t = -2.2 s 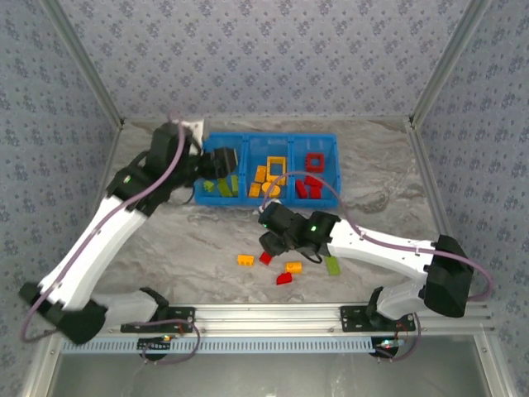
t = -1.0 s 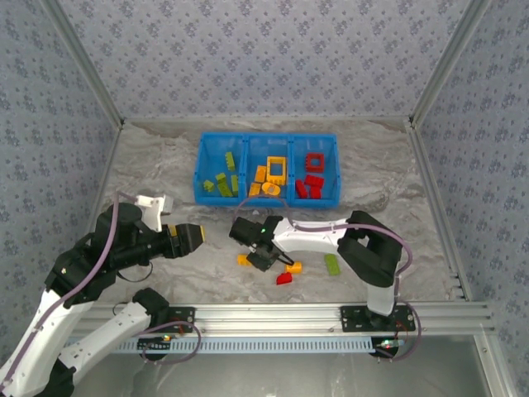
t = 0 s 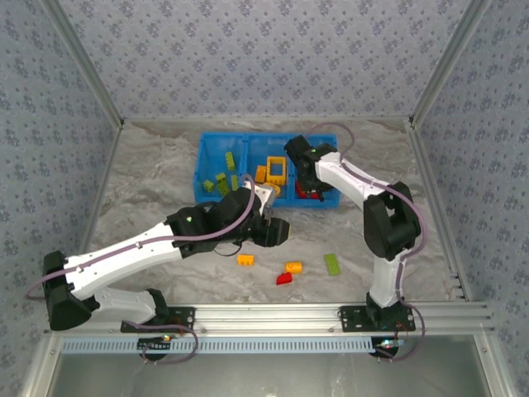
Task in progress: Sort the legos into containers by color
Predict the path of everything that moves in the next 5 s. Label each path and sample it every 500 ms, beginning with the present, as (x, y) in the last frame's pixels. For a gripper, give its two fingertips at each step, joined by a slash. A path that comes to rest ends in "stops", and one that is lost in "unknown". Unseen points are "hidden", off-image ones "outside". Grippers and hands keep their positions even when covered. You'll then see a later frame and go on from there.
long green lego brick: (331, 264) (331, 264) (331, 264) (331, 264) (331, 264) (331, 264) (331, 264) (329, 264) (324, 258) (277, 209) (252, 188)
robot's left gripper: (268, 224)/(286, 229) (273, 222)/(291, 227) (280, 225)/(298, 229) (305, 243)/(326, 239) (324, 258)/(342, 251) (324, 272)/(340, 266) (323, 272)/(335, 266) (321, 267)/(332, 263) (322, 263)/(328, 260) (285, 210)/(291, 206) (203, 175)/(208, 171)
robot's right gripper: (315, 188)/(324, 186) (318, 191)/(331, 189) (314, 180)/(329, 179) (348, 173)/(368, 173) (341, 203)/(359, 200) (349, 211)/(368, 206) (350, 210)/(367, 206) (348, 212)/(365, 208) (346, 213)/(364, 209) (317, 209)/(332, 200) (235, 212)/(250, 197)

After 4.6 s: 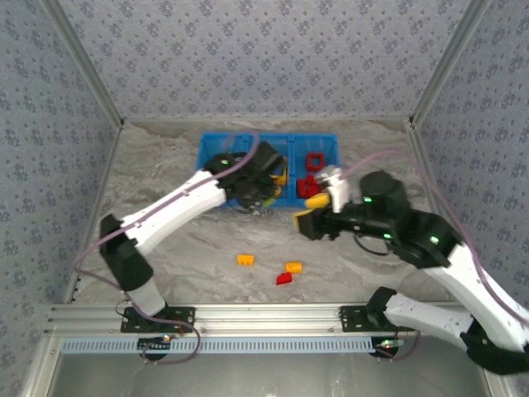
long green lego brick: (265, 198) (249, 186) (232, 174) (219, 165) stops
robot's left gripper: (261, 198)/(266, 194) (202, 172)/(208, 170) (210, 155)/(216, 153) (215, 161)/(220, 159) (208, 162)/(223, 158) (196, 146)/(215, 139) (191, 227)/(212, 222) (189, 256)/(207, 249) (198, 247)/(214, 241) (216, 226)/(232, 221) (230, 227)/(247, 224)
robot's right gripper: (293, 216)/(307, 204) (228, 205)/(244, 191) (229, 201)/(246, 189) (241, 207)/(259, 196) (248, 212)/(267, 201) (276, 229)/(294, 217) (255, 268)/(270, 249) (243, 267)/(252, 252) (250, 234)/(256, 228) (259, 176)/(266, 174) (254, 160)/(263, 160)

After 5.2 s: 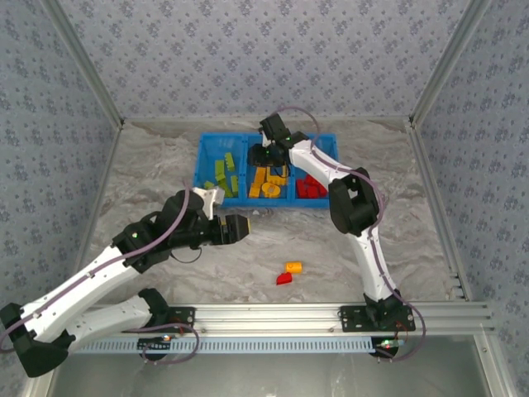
robot's left gripper: (231, 228)/(249, 226) (247, 241)/(268, 244) (279, 255)/(305, 264) (279, 267)/(302, 274) (284, 266)/(302, 271) (281, 244)/(294, 246) (255, 180)/(269, 180) (261, 168)/(273, 168) (254, 165)/(266, 166) (252, 159)/(269, 161) (252, 153)/(270, 155)
robot's right gripper: (252, 160)/(264, 161) (271, 168)/(287, 167) (324, 229)/(347, 222) (334, 230)/(356, 222) (333, 230)/(355, 221) (324, 232)/(343, 221) (284, 230)/(304, 218) (277, 229)/(297, 217) (278, 232)/(298, 221) (279, 233)/(298, 222) (281, 236)/(301, 226)

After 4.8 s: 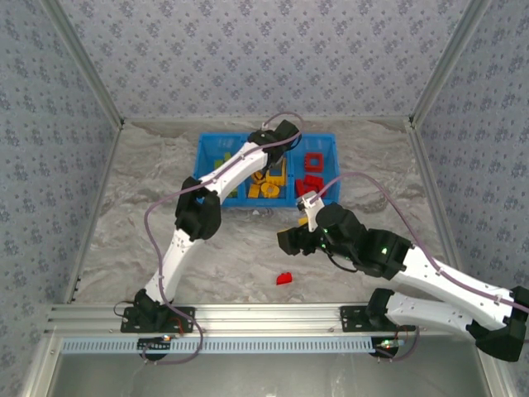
red sloped lego brick: (284, 279) hidden hidden hidden hidden hidden hidden hidden (302, 171) stops
robot's left gripper: (252, 159)/(269, 161) (234, 166)/(257, 166) (217, 240)/(233, 244) (209, 257)/(223, 260) (212, 259)/(226, 261) (238, 231)/(254, 232) (278, 196)/(297, 200) (291, 200)/(311, 206) (274, 197)/(296, 204) (175, 206)/(206, 200) (127, 221)/(156, 208)
robot's right gripper: (279, 233)/(299, 223) (279, 262)/(299, 249) (282, 289)/(300, 269) (283, 280)/(295, 266) (279, 276)/(284, 271) (307, 206)/(314, 204) (300, 161)/(306, 162) (296, 168)/(307, 169) (305, 148)/(318, 149) (356, 202)/(387, 212) (377, 212)/(405, 227)

